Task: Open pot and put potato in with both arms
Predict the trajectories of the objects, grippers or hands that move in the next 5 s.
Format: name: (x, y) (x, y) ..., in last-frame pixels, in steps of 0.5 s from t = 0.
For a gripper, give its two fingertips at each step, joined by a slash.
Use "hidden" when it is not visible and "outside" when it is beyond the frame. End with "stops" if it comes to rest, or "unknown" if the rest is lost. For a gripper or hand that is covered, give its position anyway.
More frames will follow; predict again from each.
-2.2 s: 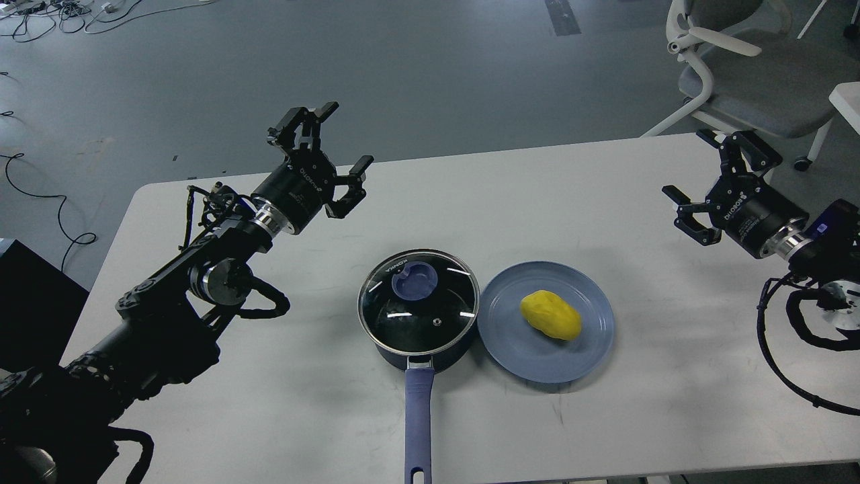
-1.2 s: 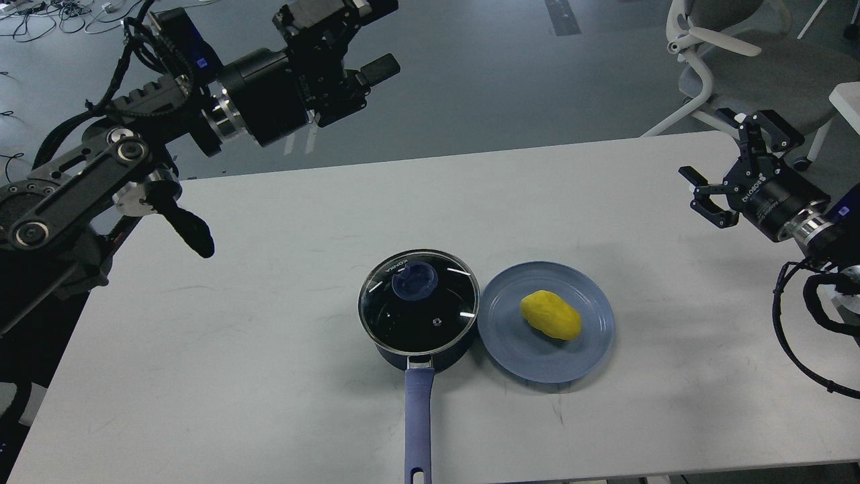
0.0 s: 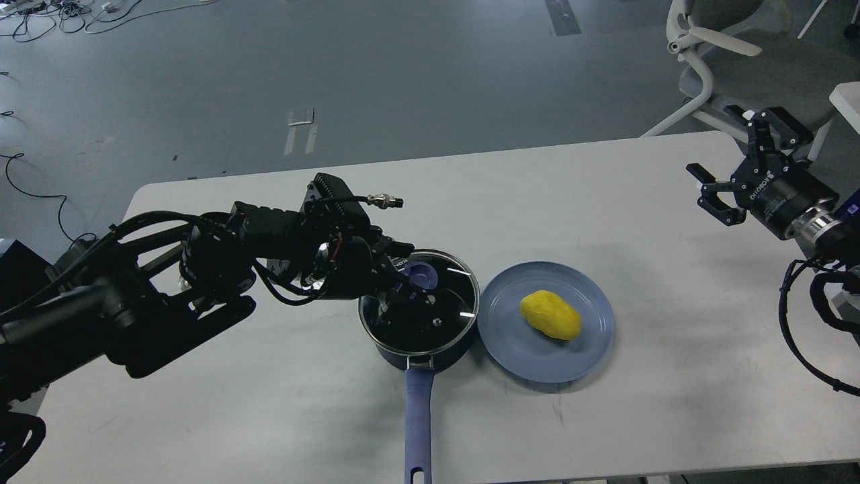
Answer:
glass lid with blue knob: (418, 302) (418, 302) (418, 302) (397, 296) (345, 279) (296, 288) (275, 313) (273, 329) stops
robot's left gripper: (445, 302)/(416, 259) (442, 302)/(415, 263) (443, 309)/(417, 271) (439, 300)/(427, 282) (395, 270)/(382, 251) (310, 287)/(295, 271) (291, 316)/(275, 303) (286, 321)/(268, 308) (288, 330)/(260, 311) (293, 304)/(258, 282) (272, 48)/(293, 103)

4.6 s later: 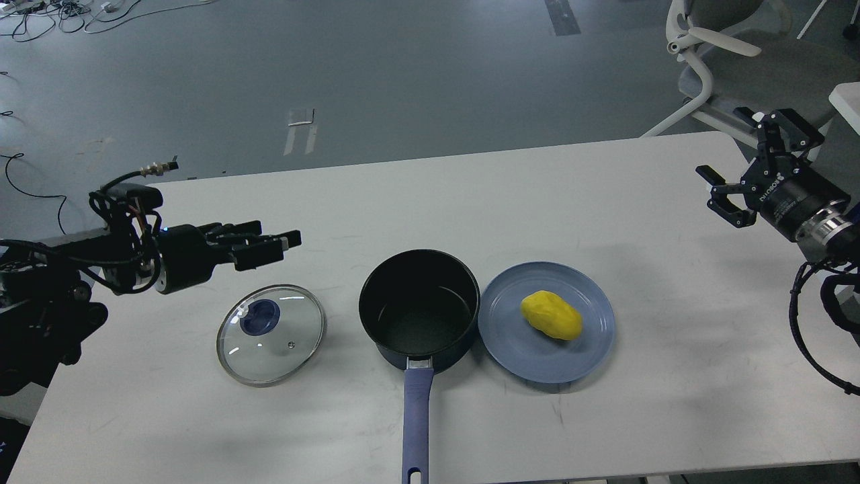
yellow potato: (551, 315) (551, 315) (551, 315) (551, 315) (551, 315) (551, 315) (551, 315) (554, 302) (524, 274) (481, 269) (460, 287)
robot's left gripper: (303, 244)/(268, 234) (274, 27)/(304, 88) (304, 35)/(331, 96) (299, 34)/(326, 94) (301, 34)/(327, 94) (300, 34)/(327, 94) (297, 33)/(323, 93) stops
robot's right gripper: (735, 110)/(697, 165) (722, 80)/(695, 138) (573, 147)/(608, 152) (535, 288)/(563, 251) (540, 316)/(566, 277) (534, 334)/(559, 295) (543, 342)/(565, 307) (548, 329)/(556, 317) (540, 260)/(548, 247) (471, 294)/(478, 280) (444, 317)/(452, 303)

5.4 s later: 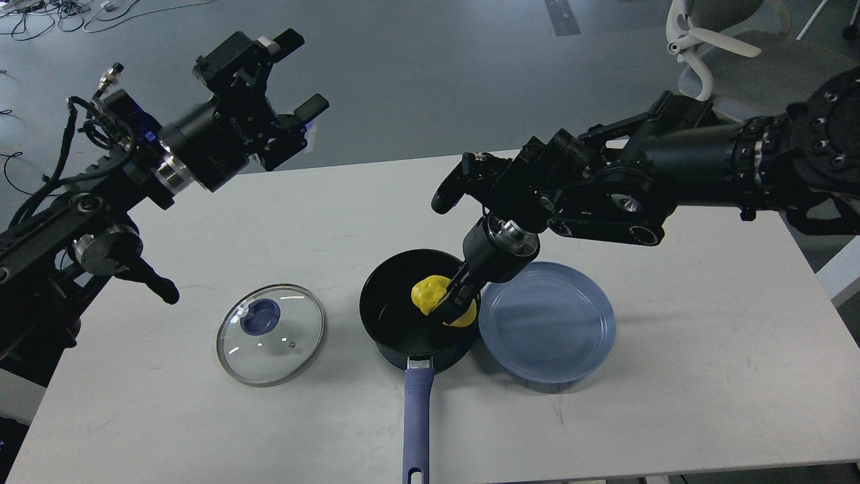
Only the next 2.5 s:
yellow potato: (443, 300) (439, 295) (432, 307) (427, 311) (422, 311) (419, 311)
robot's left gripper: (297, 33)/(325, 93) (294, 32)/(322, 93) (294, 35)/(322, 95) (295, 35)/(323, 95) (293, 43)/(327, 101) (302, 82)/(339, 135)
robot's right gripper: (441, 318)/(451, 304) (434, 317)/(454, 290) (424, 318)/(453, 282) (450, 196)/(488, 185) (608, 65)/(604, 119) (660, 104)/(632, 161)

